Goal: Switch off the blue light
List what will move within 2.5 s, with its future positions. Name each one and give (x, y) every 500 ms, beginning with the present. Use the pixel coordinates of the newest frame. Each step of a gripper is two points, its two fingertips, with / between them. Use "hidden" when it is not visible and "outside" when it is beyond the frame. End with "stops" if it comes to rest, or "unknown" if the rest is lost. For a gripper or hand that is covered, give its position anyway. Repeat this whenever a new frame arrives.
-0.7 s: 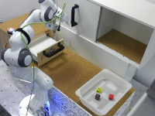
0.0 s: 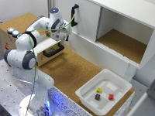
gripper: (67, 35)/(59, 33) (56, 29)/(48, 31) (41, 20)/(34, 25) (29, 19)/(23, 24) (23, 19)/(18, 23) (19, 21)/(18, 22)

